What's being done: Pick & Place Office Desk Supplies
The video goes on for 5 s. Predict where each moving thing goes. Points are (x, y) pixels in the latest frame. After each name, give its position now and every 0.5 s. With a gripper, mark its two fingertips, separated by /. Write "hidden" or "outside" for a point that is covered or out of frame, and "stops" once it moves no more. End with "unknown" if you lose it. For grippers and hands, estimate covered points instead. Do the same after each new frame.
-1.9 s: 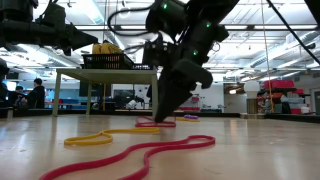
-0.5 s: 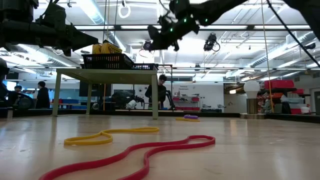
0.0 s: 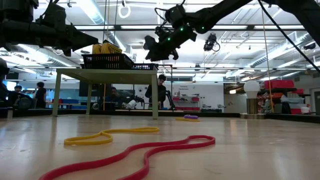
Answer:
robot's left gripper: (98, 41)/(98, 41) (98, 41)/(98, 41) (98, 41)/(98, 41) (98, 41)/(98, 41) (98, 41)/(98, 41) (98, 41)/(98, 41) (98, 41)/(98, 41) (98, 41)/(98, 41) (98, 40)/(98, 39) (102, 47)/(102, 46) (106, 56)/(105, 52)
robot's right gripper: (145, 58)/(150, 60) (152, 40)/(155, 41) (173, 59)/(173, 59) (199, 82)/(200, 83) (196, 105)/(201, 106) (188, 116)/(192, 116) (189, 113)/(193, 113) (188, 114)/(193, 113) (194, 114)/(200, 114) (194, 114)/(198, 115) (192, 117)/(195, 117)

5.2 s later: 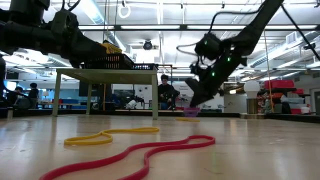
purple coiled band: (191, 111) (172, 54) (156, 48) (140, 40) (120, 22) (108, 24) hidden hidden hidden hidden hidden
robot's left gripper: (107, 54)/(106, 50) (117, 49)/(118, 42) (146, 50)/(150, 40) (147, 40)/(147, 40) (119, 19)/(119, 19) (106, 32)/(107, 32) (99, 58)/(101, 58) (93, 62)/(97, 62) (91, 34)/(93, 33) (95, 30)/(95, 30) (101, 32)/(101, 31)
robot's right gripper: (190, 107)/(191, 107) (174, 50)/(175, 50) (152, 37)/(153, 37) (150, 34)/(151, 34) (154, 39)/(158, 38) (155, 39)/(155, 39) (155, 41)/(155, 41) (153, 42)/(154, 42) (155, 46)/(155, 46) (177, 71)/(177, 71) (181, 100)/(186, 100)

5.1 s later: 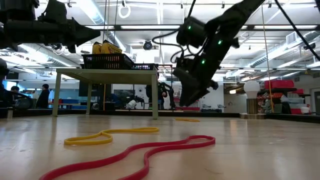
small yellow rubber band: (187, 120) (188, 120) (192, 108) (185, 73) (162, 52) (146, 60) hidden hidden hidden hidden hidden
robot's right gripper: (180, 105)/(186, 105) (177, 122)/(180, 121) (186, 115)/(186, 115) (185, 62)/(185, 62) (158, 43)/(158, 43) (144, 52)/(144, 52) (144, 53)/(148, 52) (170, 39)/(170, 38) (217, 49)/(217, 49) (302, 39)/(294, 42) outside

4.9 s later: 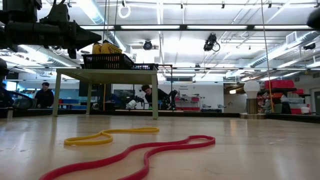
black coiled keychain band: hidden hidden (292, 71) (188, 107) (139, 110) (136, 113) (133, 115) stops
robot's left gripper: (102, 39)/(102, 38) (102, 39)/(102, 38) (102, 39)/(102, 38) (102, 39)/(102, 38) (102, 39)/(102, 38) (102, 39)/(102, 38) (102, 37)/(102, 37) (101, 35)/(101, 35) (100, 25)/(100, 24) (98, 47)/(98, 46) (123, 98)/(125, 97)
robot's right gripper: outside outside outside (174, 87)/(175, 87) (136, 106)/(136, 105) (138, 87)/(143, 83) (189, 105)/(189, 105) (209, 100)/(209, 99) stops

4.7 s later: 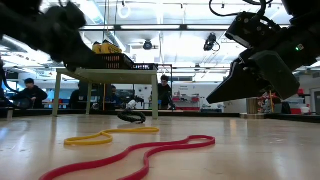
black coiled keychain band: (132, 116) (131, 117) (132, 105) (133, 74) (137, 23) (120, 36) hidden hidden hidden hidden hidden
robot's left gripper: (106, 65)/(106, 64) (131, 108)/(135, 108) (130, 117)/(132, 118) (132, 88)/(132, 87) (139, 19)/(140, 19) (121, 38)/(122, 38) (102, 52)/(103, 51) (97, 60)/(98, 59) (94, 56)/(100, 57) (102, 29)/(102, 29) (102, 30)/(102, 30)
robot's right gripper: (209, 99)/(209, 99) (209, 99)/(209, 99) (209, 100)/(209, 99) (209, 100)/(209, 99) (209, 100)/(209, 99) (208, 99)/(208, 98) (208, 99)/(208, 98) (208, 99)/(208, 98) (208, 99)/(208, 98) (206, 97)/(206, 97) (203, 95)/(203, 94)

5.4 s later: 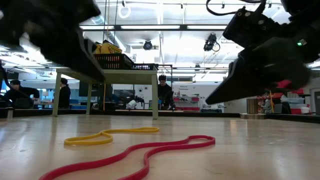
long yellow rubber band: (110, 136) (110, 136) (109, 135) (114, 108) (130, 61) (142, 40) (138, 50) hidden hidden hidden hidden
robot's left gripper: (104, 78)/(104, 78) (122, 122)/(120, 124) (116, 136)/(112, 140) (110, 93)/(110, 93) (140, 24)/(140, 24) (145, 22)/(145, 22) (141, 43)/(142, 43) (139, 54)/(141, 54) (139, 46)/(143, 47) (151, 34)/(151, 34) (133, 33)/(132, 32)
robot's right gripper: (207, 99)/(207, 99) (208, 102)/(208, 102) (209, 103)/(208, 102) (209, 102)/(208, 102) (208, 102)/(208, 102) (209, 103)/(208, 103) (209, 103)/(208, 103) (209, 103)/(208, 103) (209, 103)/(209, 103) (199, 87)/(199, 87) (279, 97)/(278, 97)

